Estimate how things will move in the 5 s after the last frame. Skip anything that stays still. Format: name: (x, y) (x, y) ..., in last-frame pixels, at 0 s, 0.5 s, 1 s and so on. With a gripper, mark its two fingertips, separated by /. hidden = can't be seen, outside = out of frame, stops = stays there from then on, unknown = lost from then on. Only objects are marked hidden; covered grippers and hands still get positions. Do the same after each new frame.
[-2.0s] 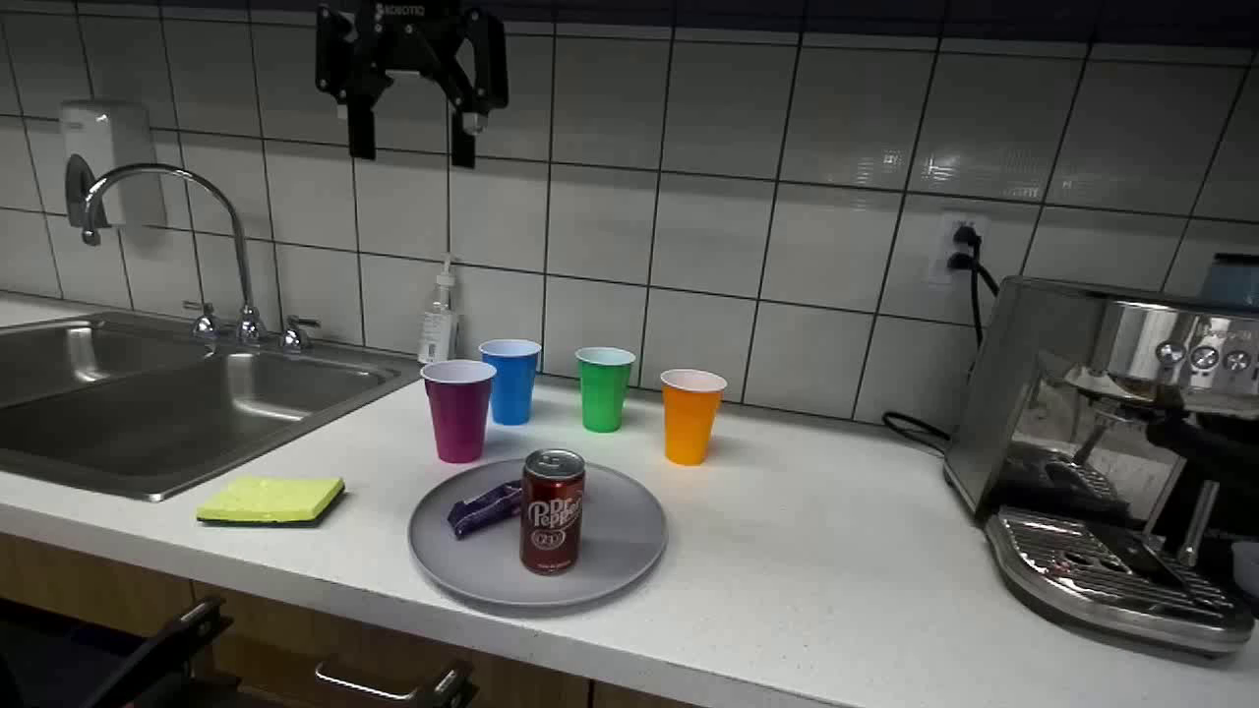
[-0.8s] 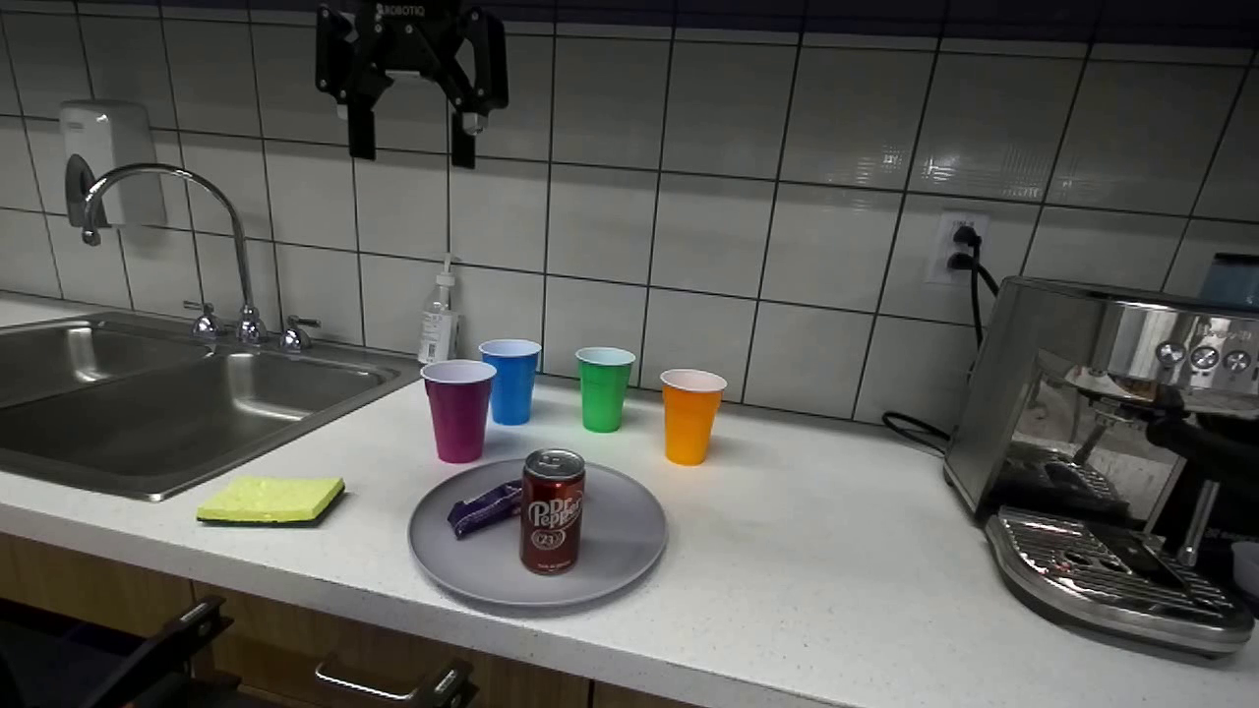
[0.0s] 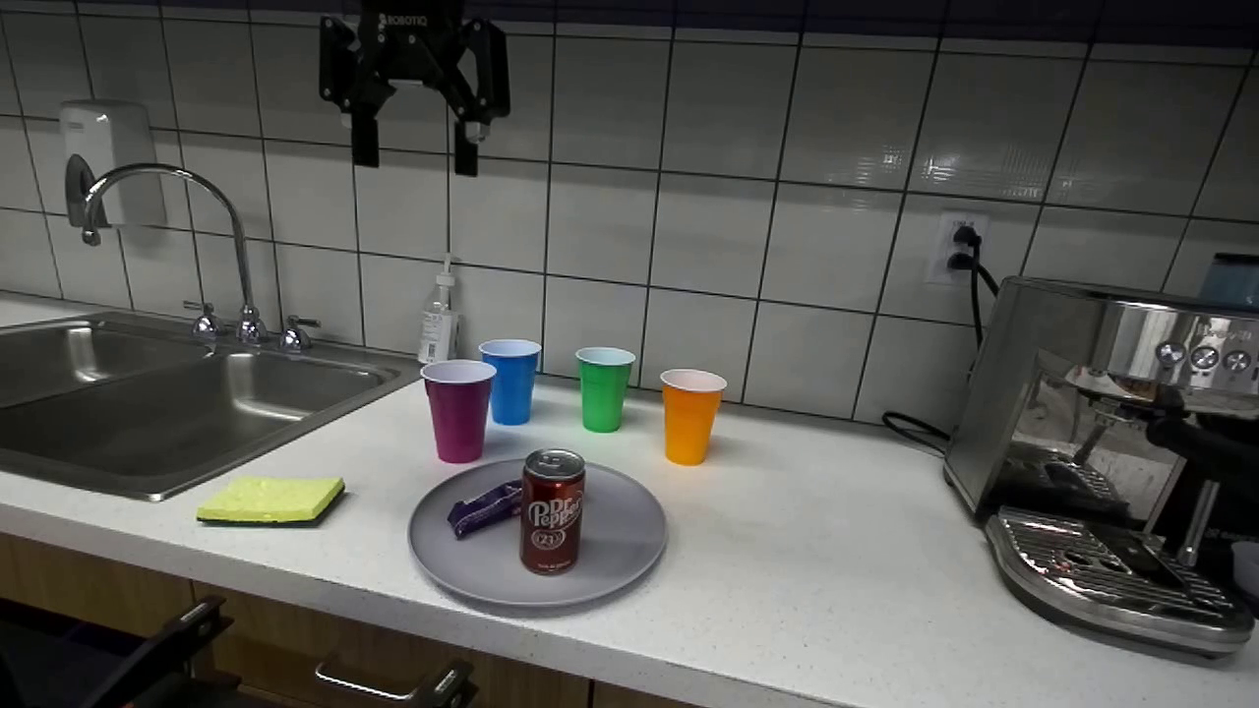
gripper: (468, 176)/(372, 168) (469, 226)/(376, 217) (513, 278)/(422, 269) (550, 331)/(458, 319) (559, 358)/(467, 345) (559, 358)/(467, 345) (568, 369)/(476, 357) (593, 406)/(503, 395) (595, 434)/(506, 425) (598, 457)/(510, 448) (599, 481)/(510, 471)

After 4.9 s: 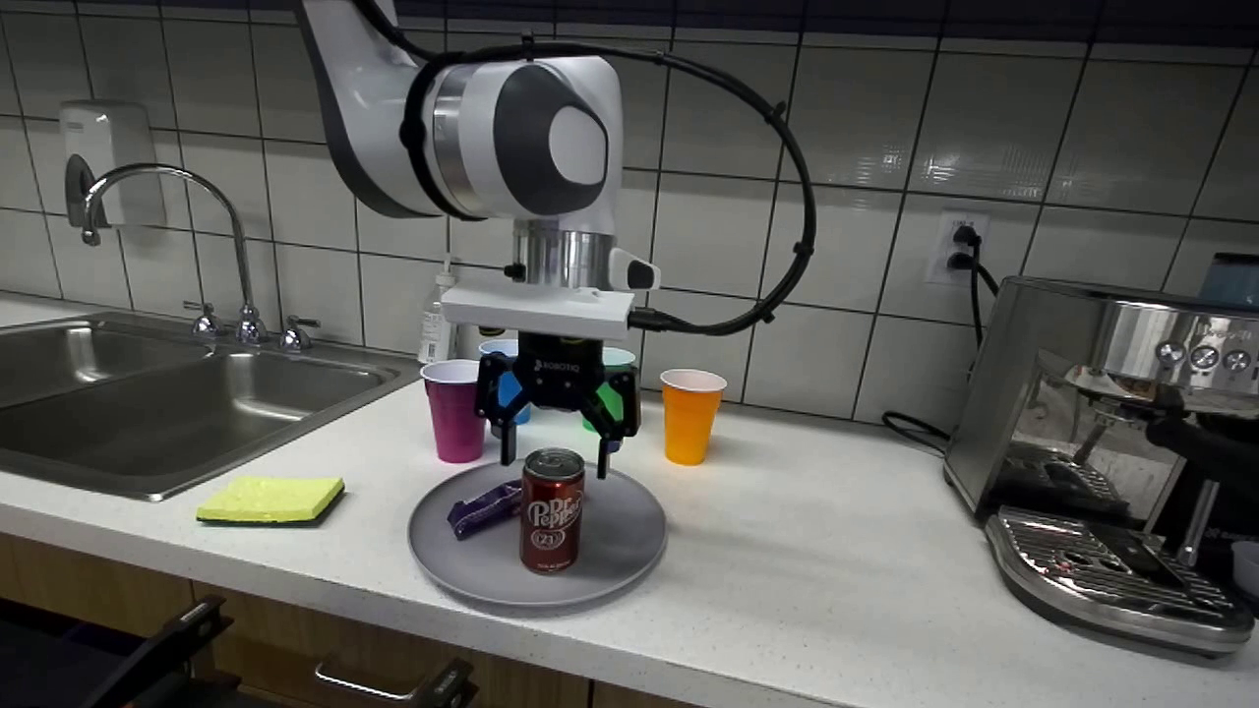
Dr Pepper can: (551, 511) (551, 511) (559, 503) (568, 494) (612, 462) (682, 442) (732, 470) (749, 499) (756, 524) (754, 534) (753, 535)
gripper: (599, 475)/(510, 465) (599, 495)/(510, 484) (583, 509)/(523, 501) (585, 506)/(525, 499) (640, 459)/(583, 453) (713, 440)/(655, 432) (768, 469)/(708, 459) (786, 516)/(725, 500) (791, 534)/(731, 516) (804, 529)/(718, 503) (797, 461)/(707, 438)

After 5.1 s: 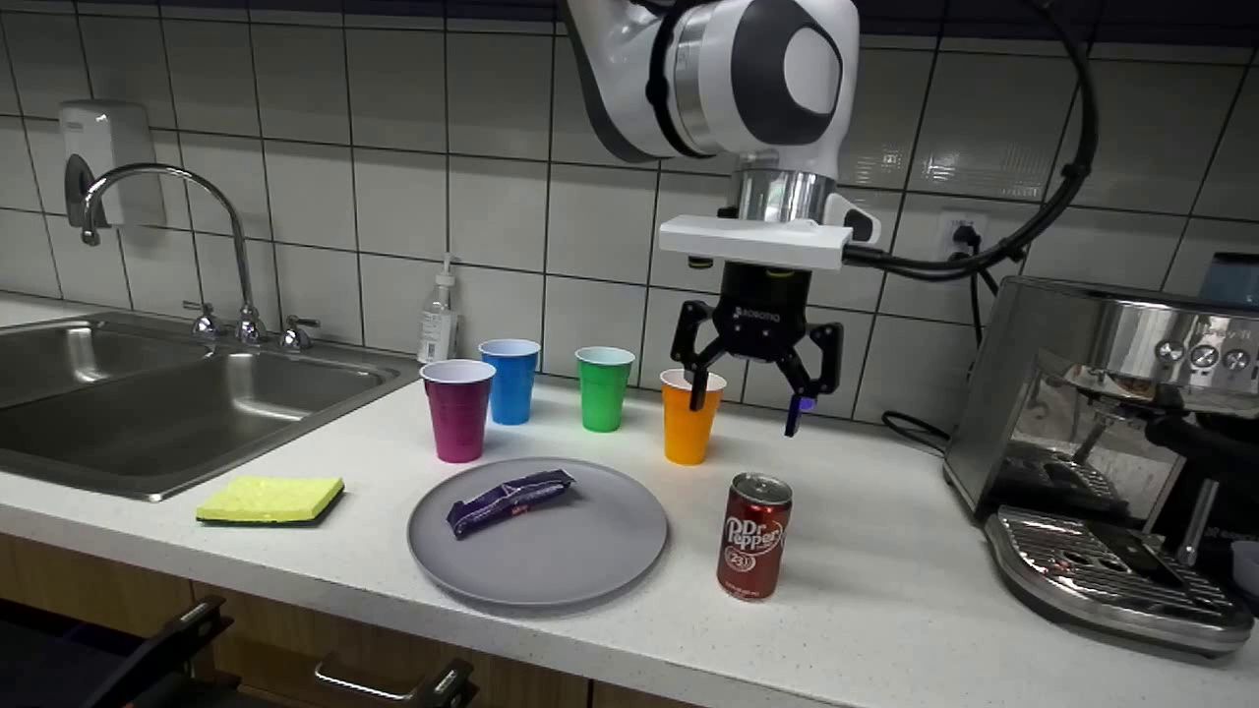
purple wrapped snack bar: (510, 501) (510, 501) (510, 501) (510, 501) (510, 501) (510, 501) (510, 501) (510, 501) (508, 505) (511, 505) (536, 469)
gripper: (789, 437)/(700, 415) (734, 403)/(647, 383) (661, 429)/(580, 408) (612, 445)/(538, 425) (574, 459)/(504, 440) (557, 487)/(493, 467) (548, 505)/(488, 484) (544, 510)/(488, 490) (532, 507)/(503, 497) (523, 504)/(513, 500) (541, 472)/(532, 469)

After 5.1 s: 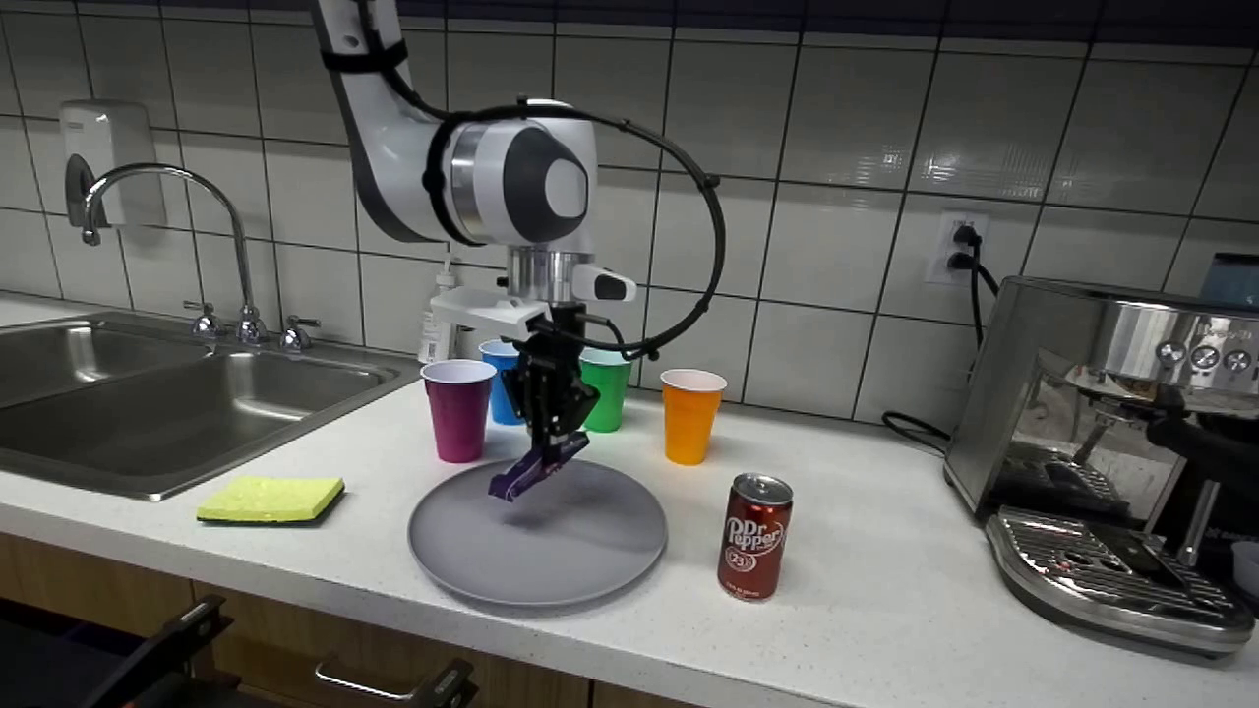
purple wrapped snack bar: (539, 464) (604, 436) (660, 431) (694, 455) (721, 478) (734, 501) stops
gripper: (548, 466)/(539, 462) (613, 437)/(604, 433) (670, 432)/(662, 427) (707, 457)/(699, 452) (728, 485)/(720, 480) (755, 498)/(738, 488) (772, 497)/(726, 470) (780, 464)/(728, 437) (776, 433)/(723, 406) (775, 433)/(722, 407) (758, 416)/(708, 391)

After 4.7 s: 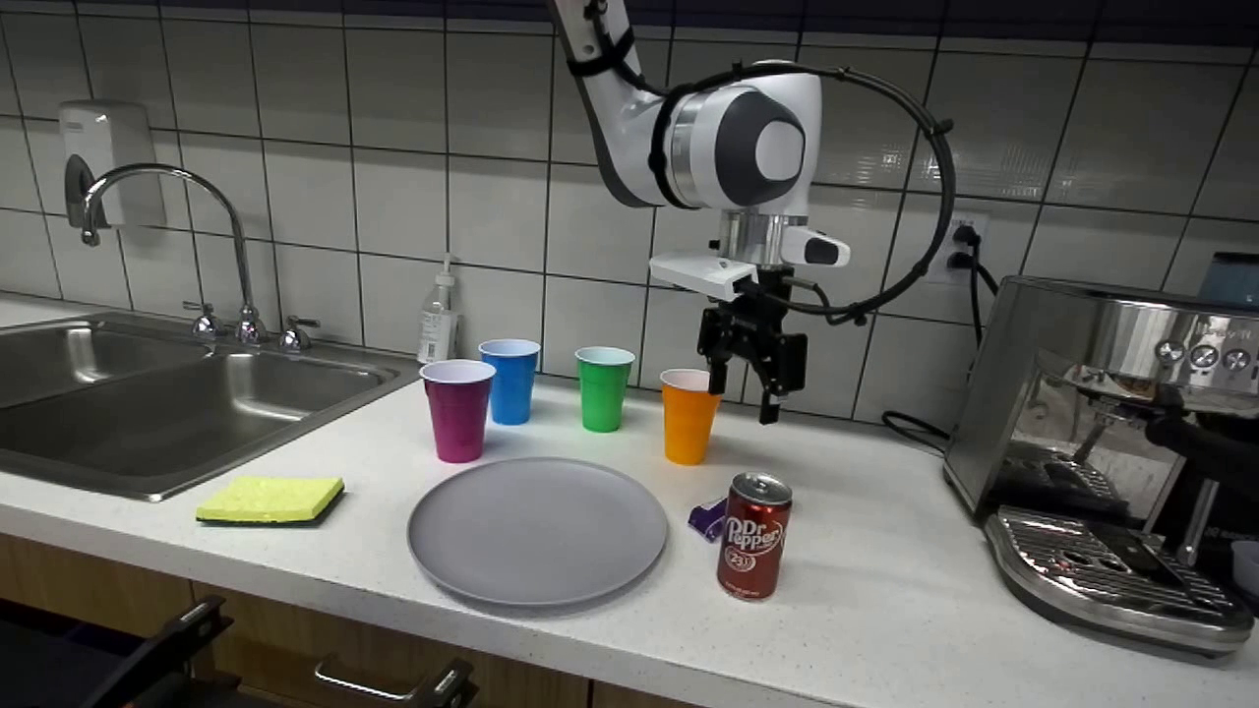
orange plastic cup: (690, 415) (690, 415) (690, 415) (690, 415) (690, 415) (691, 415) (696, 413) (704, 397) (691, 391) (666, 399) (639, 415)
gripper: (769, 425)/(718, 399) (750, 410)/(701, 384) (735, 401)/(690, 376) (727, 410)/(688, 385) (719, 425)/(691, 404) (710, 421)/(704, 416) (713, 412)/(712, 411) (728, 394)/(727, 393) (715, 391)/(713, 390) (692, 398)/(691, 397) (669, 415)/(667, 414)

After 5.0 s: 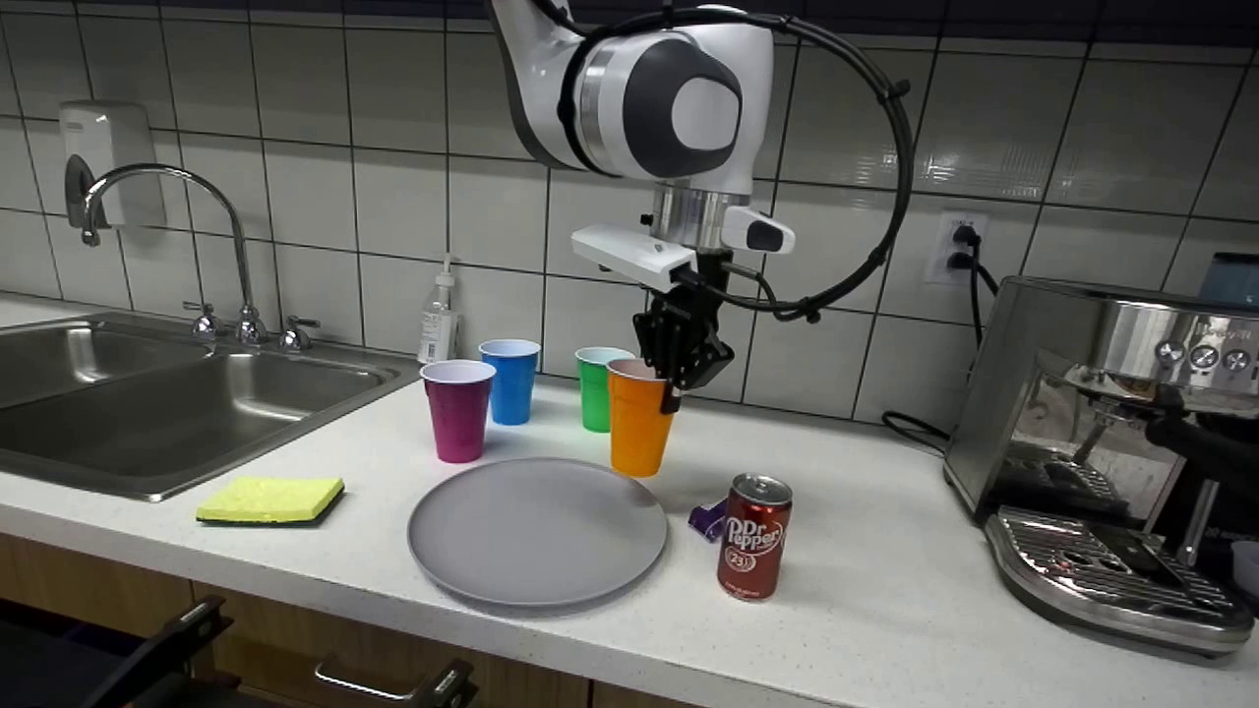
orange plastic cup: (639, 415) (624, 436) (624, 450) (624, 458) (622, 457) (619, 457) (603, 475) (590, 492) stops
gripper: (669, 415)/(667, 414) (652, 434)/(650, 433) (653, 450)/(651, 448) (651, 458)/(649, 457) (654, 448)/(652, 447) (653, 454)/(650, 452) (636, 472)/(633, 470) (622, 488)/(620, 486) (620, 492)/(618, 491) (629, 498)/(609, 486) (652, 498)/(591, 465)

